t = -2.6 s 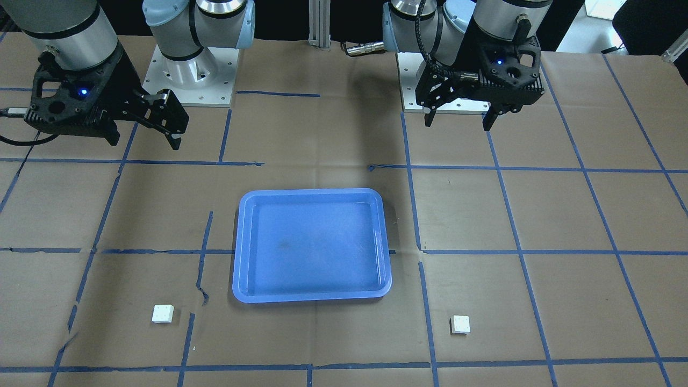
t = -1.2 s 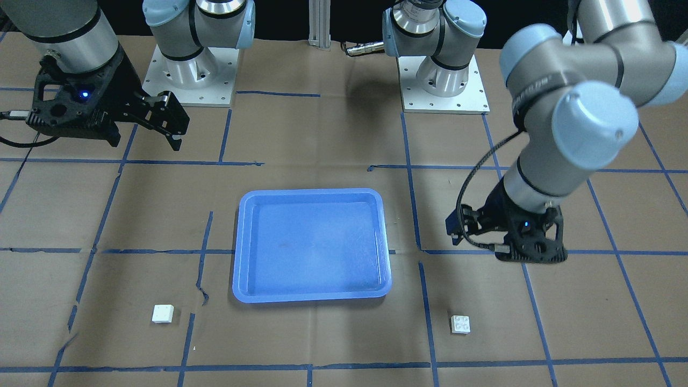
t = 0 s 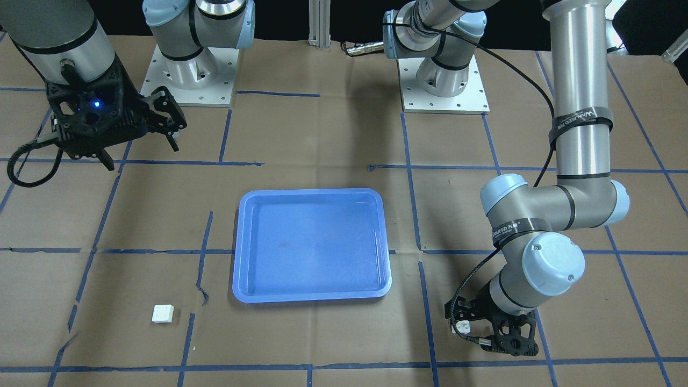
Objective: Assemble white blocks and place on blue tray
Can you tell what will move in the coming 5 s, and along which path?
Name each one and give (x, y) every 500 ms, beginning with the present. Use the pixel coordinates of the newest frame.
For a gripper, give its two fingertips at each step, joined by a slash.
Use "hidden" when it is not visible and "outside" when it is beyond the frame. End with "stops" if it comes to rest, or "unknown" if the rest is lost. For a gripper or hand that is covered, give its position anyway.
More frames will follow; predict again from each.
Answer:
small white block: (460, 325) (464, 327) (455, 319) (411, 290) (368, 260) (341, 246) (327, 244) (319, 242) (317, 239) stops
robot's left gripper: (488, 328)/(451, 324) (479, 329)/(453, 325) (471, 328)/(456, 325) (443, 317)/(428, 309) (368, 269)/(360, 255) (335, 245)/(334, 230) (323, 244)/(323, 230) (316, 245)/(315, 232) (315, 251)/(314, 223) (324, 233)/(320, 197) (372, 192)/(357, 155)
robot's right gripper: (172, 156)/(117, 181) (152, 181)/(110, 225) (103, 216)/(79, 271) (102, 254)/(86, 310) (121, 274)/(109, 326) (143, 278)/(132, 324) (152, 282)/(142, 326) (155, 290)/(146, 333) (156, 291)/(148, 334) (160, 291)/(152, 332) (163, 295)/(156, 330)

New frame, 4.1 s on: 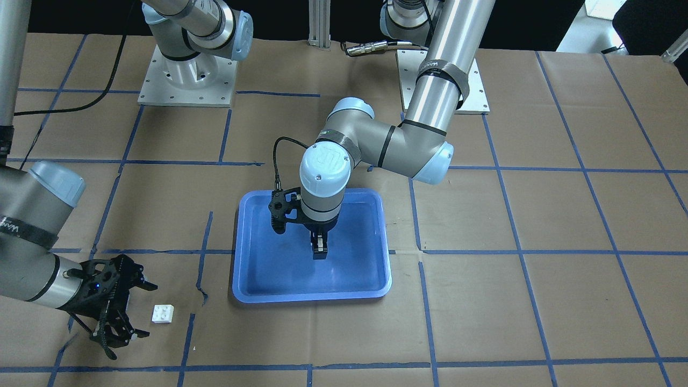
small white block: (162, 314) (162, 314) (162, 314) (162, 314) (158, 311) (150, 305) (171, 291) (217, 270) (265, 256) (292, 247) (295, 242)
robot's left gripper: (316, 252)/(314, 220) (330, 224)/(325, 187) (386, 187)/(366, 150) (431, 163)/(391, 135) (461, 146)/(410, 134) (467, 138)/(416, 131) (469, 139)/(417, 132) (472, 137)/(420, 131) (482, 121)/(430, 116) stops
robot's right gripper: (157, 291)/(148, 333) (161, 292)/(154, 331) (163, 296)/(157, 330) (164, 301)/(160, 326) (163, 307)/(160, 323) (151, 307)/(147, 324) (165, 274)/(161, 292) (226, 259)/(222, 275) (285, 247)/(282, 262) (294, 240)/(292, 253) (296, 237)/(294, 249)

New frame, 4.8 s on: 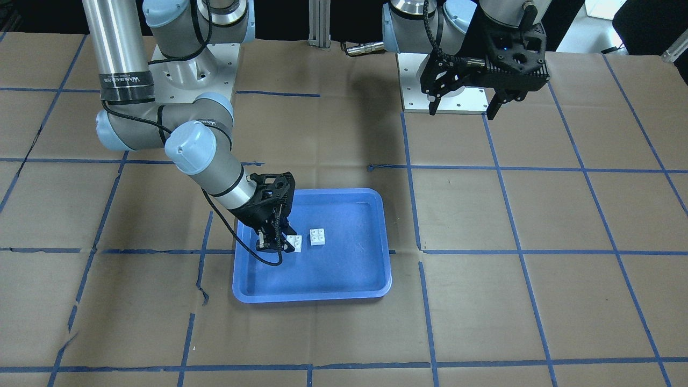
small white block: (294, 243) (297, 241) (301, 239) (305, 238) (307, 237) stops
robot's right gripper: (294, 238)/(292, 250) (299, 236)/(297, 249) (303, 234)/(301, 247) (306, 232)/(304, 245) (308, 231)/(306, 243) (310, 229)/(308, 242) stops

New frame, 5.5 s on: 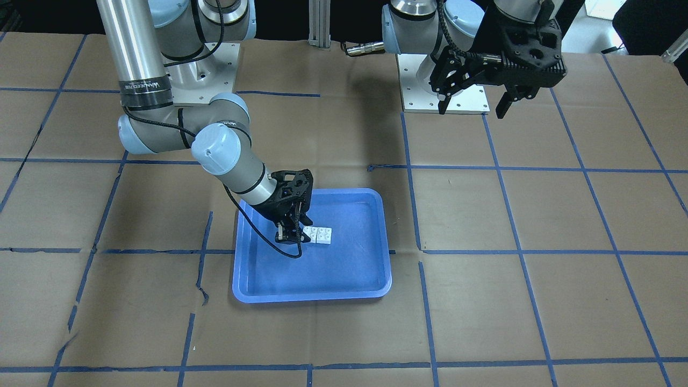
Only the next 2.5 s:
robot's right gripper: (310, 225)/(308, 241) (309, 220)/(304, 247) (298, 202)/(285, 238) (259, 192)/(226, 224) (199, 178)/(144, 192) (172, 147)/(111, 147)

